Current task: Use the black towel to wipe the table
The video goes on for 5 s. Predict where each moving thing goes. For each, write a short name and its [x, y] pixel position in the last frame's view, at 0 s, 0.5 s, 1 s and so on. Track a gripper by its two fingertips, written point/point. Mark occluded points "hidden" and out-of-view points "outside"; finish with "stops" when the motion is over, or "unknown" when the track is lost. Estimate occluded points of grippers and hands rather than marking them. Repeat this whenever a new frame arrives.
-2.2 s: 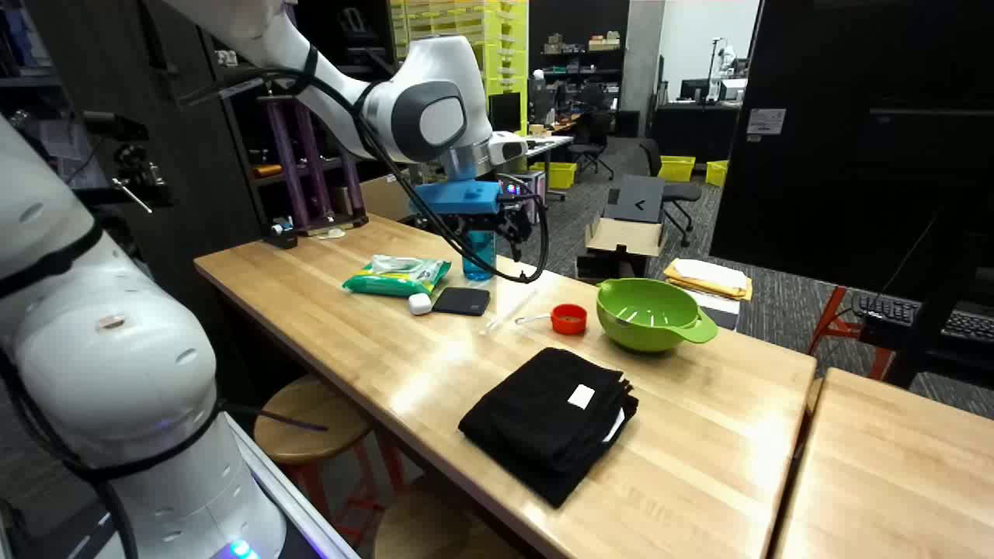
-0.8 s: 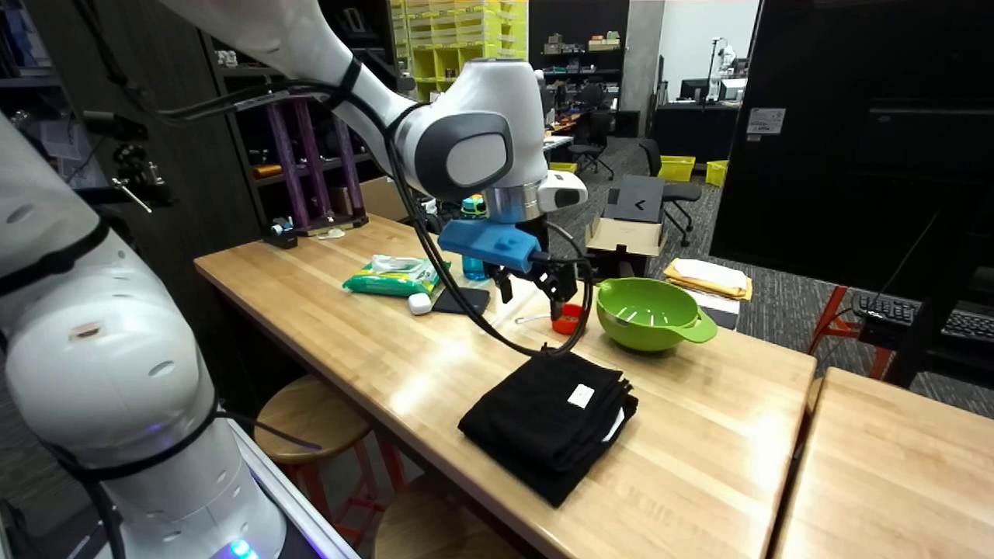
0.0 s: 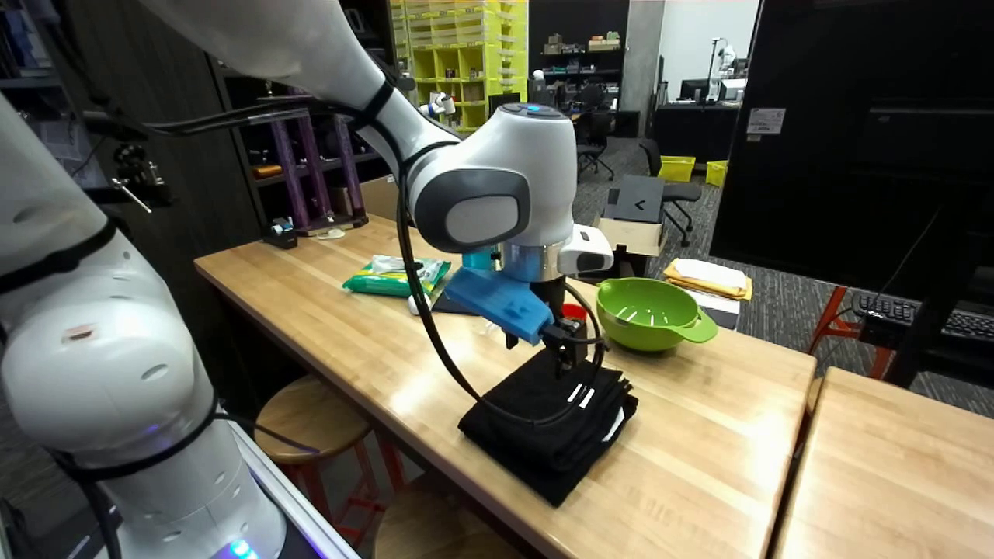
black towel: [548, 421] [548, 421] [548, 421] [549, 418] [549, 415] [538, 401] [516, 380] [503, 372] [500, 375] [496, 383] [474, 369]
gripper: [561, 376]/[515, 348] [577, 391]/[526, 367] [583, 406]/[532, 385] [584, 418]/[537, 398] [573, 407]/[552, 399] [551, 388]/[545, 386] [523, 365]/[518, 364] [509, 356]/[504, 354] [511, 365]/[506, 364] [508, 370]/[502, 369] [485, 356]/[480, 355]

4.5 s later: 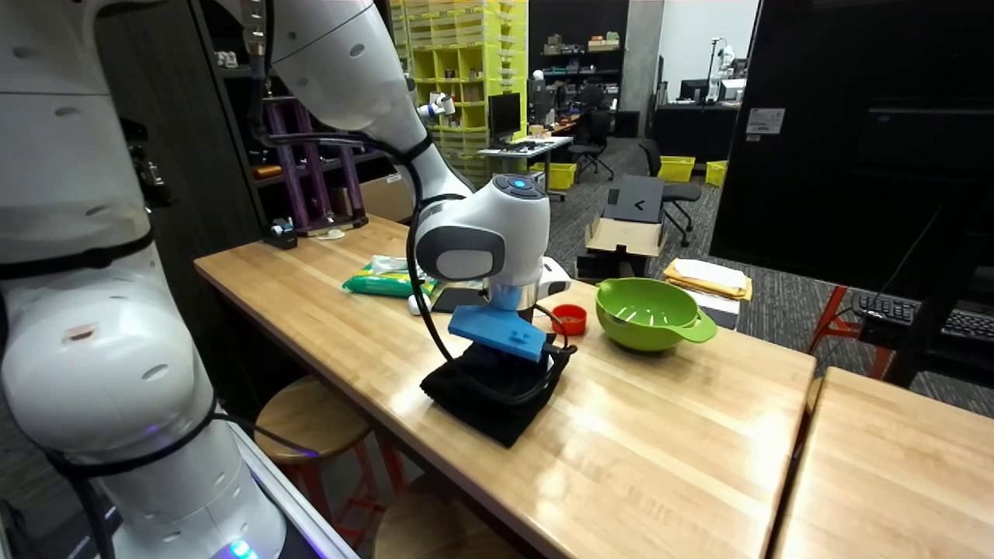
black towel: [497, 384] [476, 370] [455, 356] [435, 347] [436, 353] [445, 367] [460, 397] [479, 413] [509, 419] [533, 426] [520, 402]
gripper: [508, 371]/[503, 369] [487, 357]/[482, 356] [464, 345]/[459, 343] [442, 338]/[437, 336] [443, 340]/[438, 339] [455, 358]/[450, 355] [476, 383]/[471, 380] [497, 396]/[492, 392] [521, 398]/[516, 395] [554, 405]/[549, 401] [538, 387]/[532, 385]

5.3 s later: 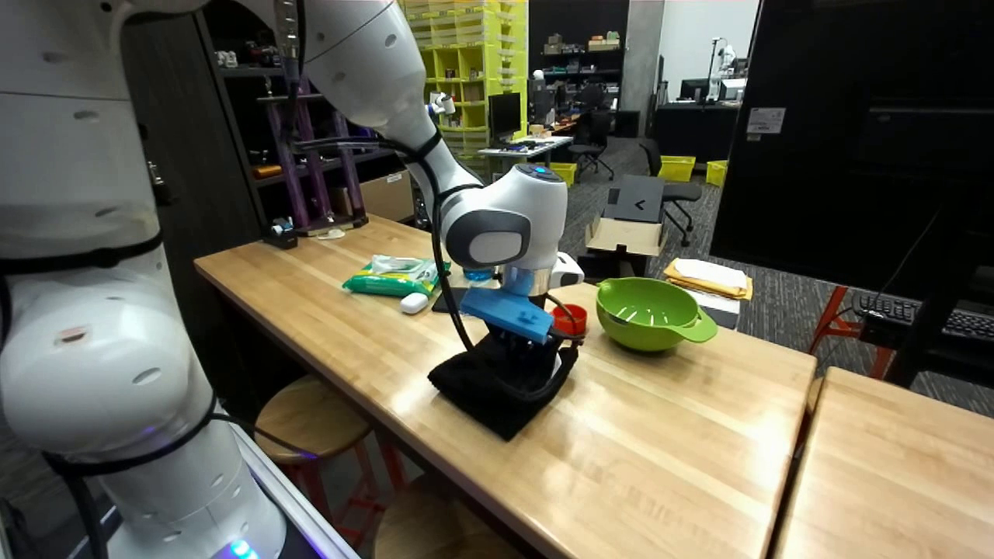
black towel: [505, 379] [477, 366] [456, 357] [440, 352] [451, 367] [462, 383] [489, 412] [523, 441] [541, 450] [545, 441] [548, 432]
gripper: [518, 366]/[513, 364] [488, 354]/[484, 352] [459, 344]/[454, 342] [449, 343]/[444, 341] [457, 352]/[452, 350] [473, 369]/[468, 366] [506, 399]/[501, 395] [540, 431]/[534, 426] [565, 409]/[559, 405] [565, 402]/[555, 397] [569, 380]/[533, 366]

